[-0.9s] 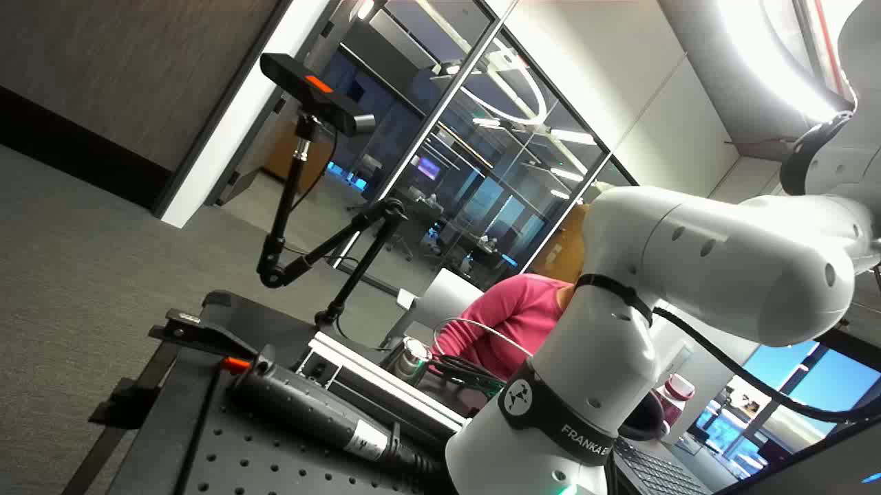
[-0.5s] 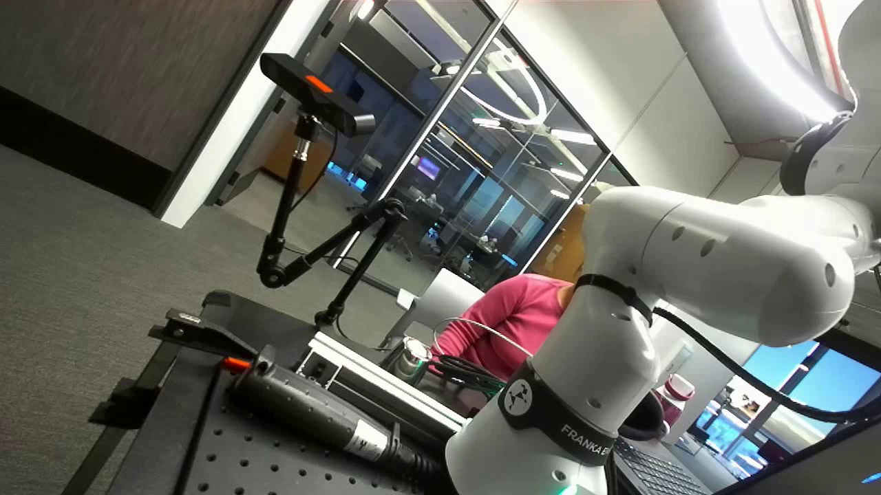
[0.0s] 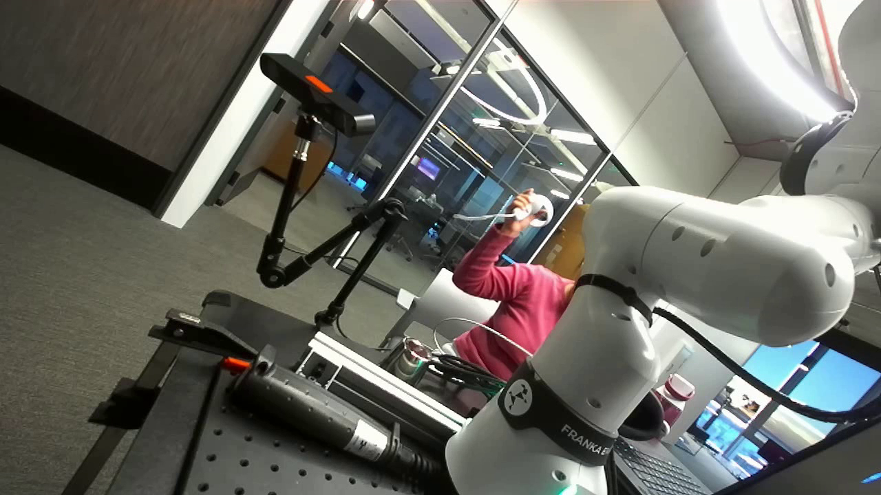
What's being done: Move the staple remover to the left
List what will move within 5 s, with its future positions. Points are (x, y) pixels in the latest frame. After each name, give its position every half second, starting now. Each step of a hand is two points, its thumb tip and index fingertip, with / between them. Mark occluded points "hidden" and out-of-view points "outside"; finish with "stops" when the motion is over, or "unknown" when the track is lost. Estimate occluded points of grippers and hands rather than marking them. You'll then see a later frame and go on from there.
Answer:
white VR controller: (534, 210) (539, 211) (524, 201) (486, 187) (472, 194) (476, 195) (475, 194) (471, 197) (479, 199) (542, 175) hidden
human hand: (541, 216)/(531, 191) (546, 217)/(540, 192) (533, 206)/(524, 180) (495, 193)/(486, 167) (479, 199)/(474, 169) (485, 199)/(478, 168) (485, 198)/(475, 168) (479, 202)/(467, 171) (486, 205)/(474, 175) (552, 181)/(544, 151) outside

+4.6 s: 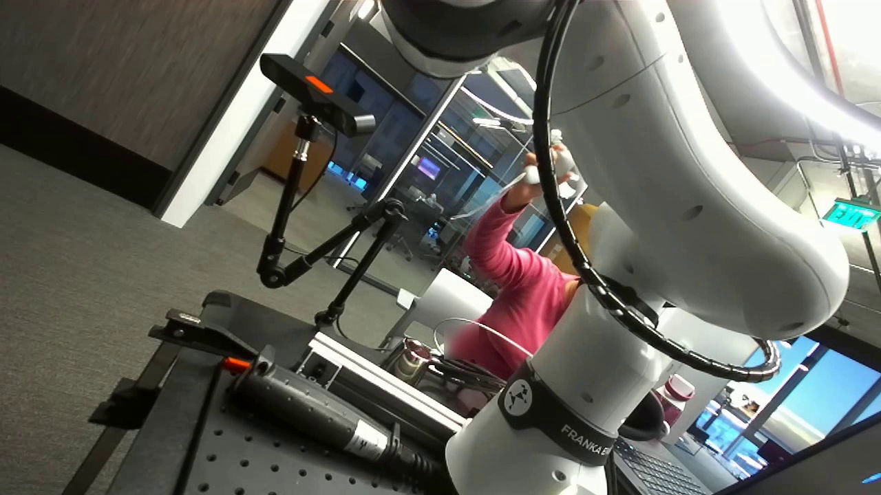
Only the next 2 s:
white VR controller: (555, 170) hidden hidden hidden (574, 227)
human hand: (566, 176)/(557, 146) outside outside outside (585, 227)/(578, 202)

